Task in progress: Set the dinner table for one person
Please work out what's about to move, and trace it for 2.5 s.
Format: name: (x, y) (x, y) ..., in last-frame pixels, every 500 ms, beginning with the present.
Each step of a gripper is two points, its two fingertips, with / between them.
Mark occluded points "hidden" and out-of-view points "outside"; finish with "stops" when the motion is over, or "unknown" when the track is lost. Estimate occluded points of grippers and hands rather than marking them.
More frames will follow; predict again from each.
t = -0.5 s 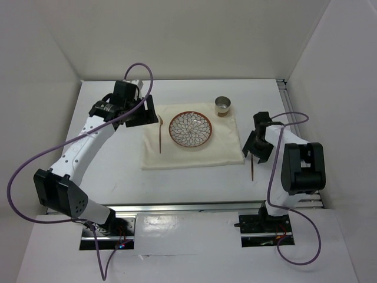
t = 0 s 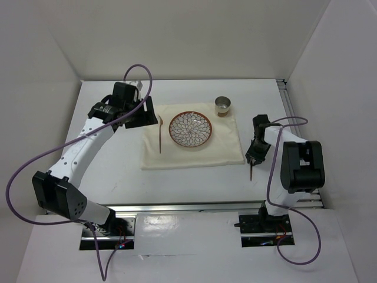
copper knife: (252, 160) (257, 149) (226, 142) (223, 140) stops
robot's right gripper: (249, 162)/(254, 164) (256, 152)/(257, 153) (226, 145)/(228, 145) (222, 144)/(224, 144) (222, 143)/(224, 143) (226, 128)/(245, 131)

